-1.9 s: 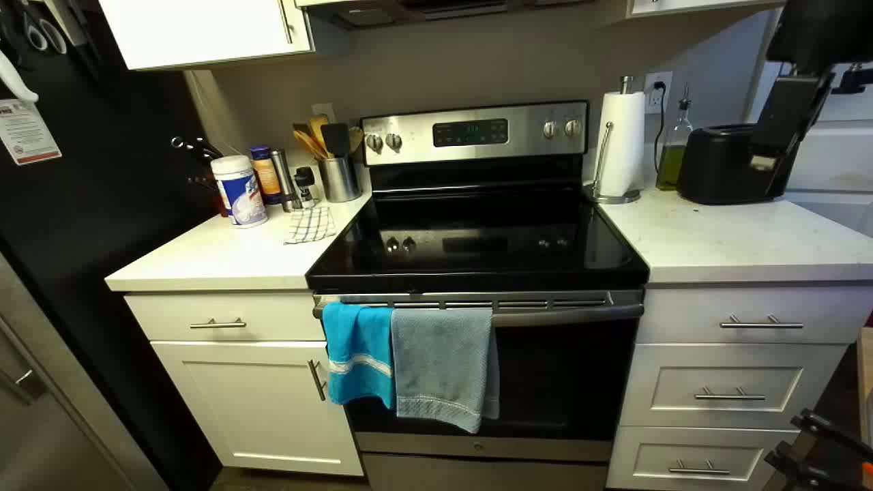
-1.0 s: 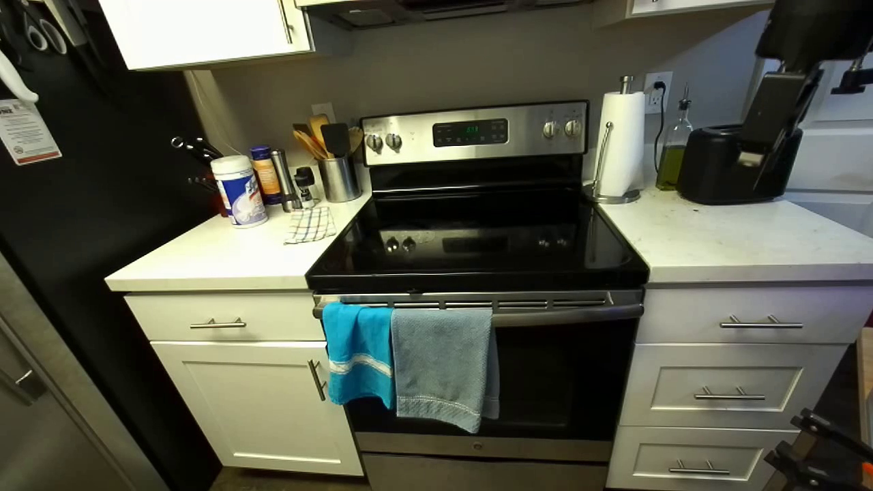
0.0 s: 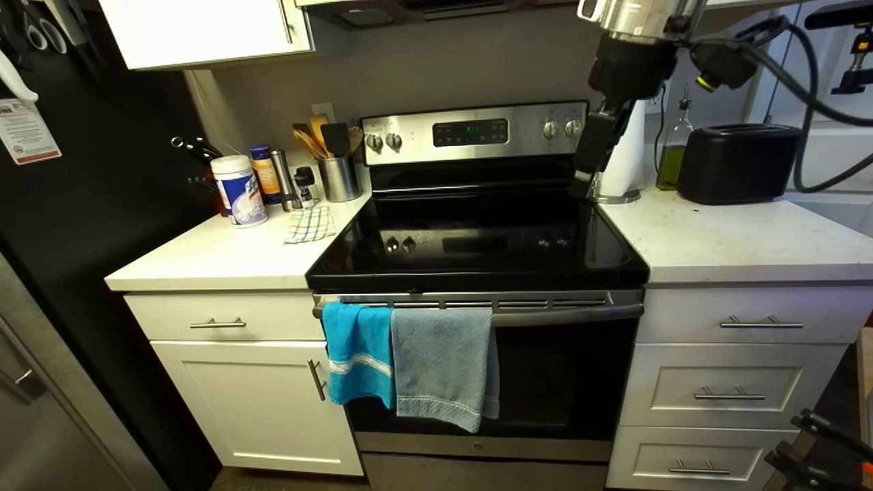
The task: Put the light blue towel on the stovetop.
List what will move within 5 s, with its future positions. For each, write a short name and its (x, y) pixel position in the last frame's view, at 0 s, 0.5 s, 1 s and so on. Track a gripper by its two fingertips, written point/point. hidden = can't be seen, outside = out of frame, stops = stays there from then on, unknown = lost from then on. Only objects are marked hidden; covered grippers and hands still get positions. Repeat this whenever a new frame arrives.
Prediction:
gripper: (597, 169)/(579, 193) (553, 205)/(538, 236) (539, 213)/(525, 246) (540, 213)/(526, 246) (516, 229)/(500, 265) (481, 252)/(472, 292) (461, 260)/(456, 300) (457, 263)/(452, 303) (454, 264)/(448, 303) (432, 279)/(427, 317) (430, 293)/(427, 329)

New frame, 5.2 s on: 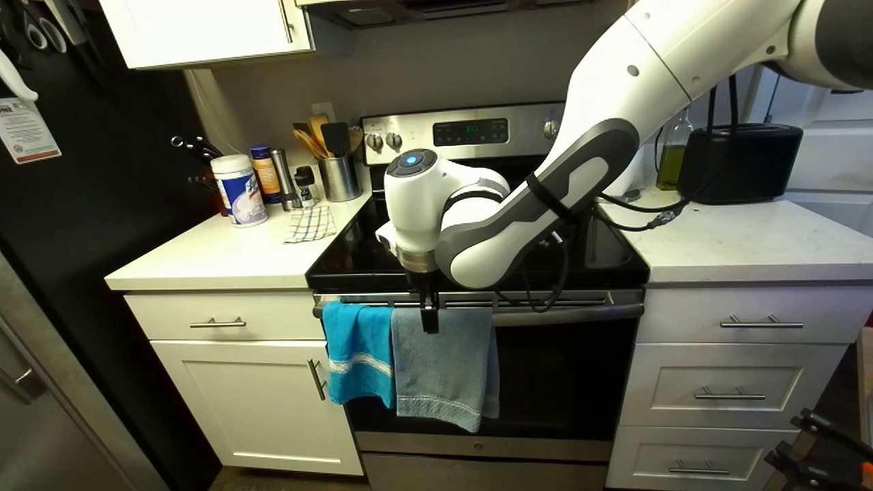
light blue towel: (445, 366) (445, 366) (445, 366) (445, 365) (443, 363) (442, 362) (433, 353) (429, 341) (436, 312) (452, 293) (470, 286)
gripper: (431, 293)/(432, 329) (435, 302)/(440, 336) (439, 304)/(444, 337) (443, 304)/(447, 336) (443, 310)/(445, 326) (436, 309)/(437, 316) (418, 301)/(418, 303) (413, 290)/(414, 292) (422, 251)/(422, 253) (438, 207)/(438, 209) (464, 205)/(463, 207)

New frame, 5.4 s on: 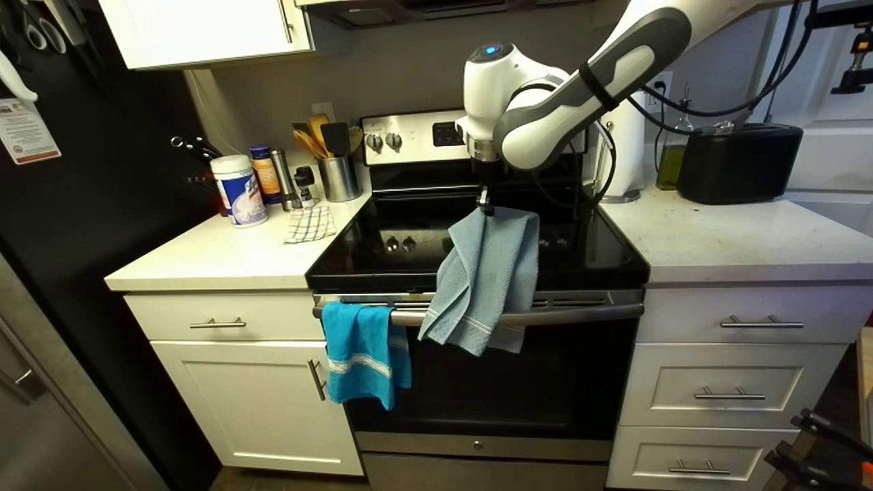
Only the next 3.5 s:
light blue towel: (484, 280) (499, 270) (513, 261) (526, 251) (521, 231) (516, 229) (516, 237) (516, 237)
gripper: (490, 211)/(489, 213) (509, 209)/(508, 210) (521, 195)/(520, 196) (526, 187)/(525, 188) (517, 171)/(517, 172) (508, 168)/(505, 172) (503, 161)/(494, 177) (484, 165)/(471, 190)

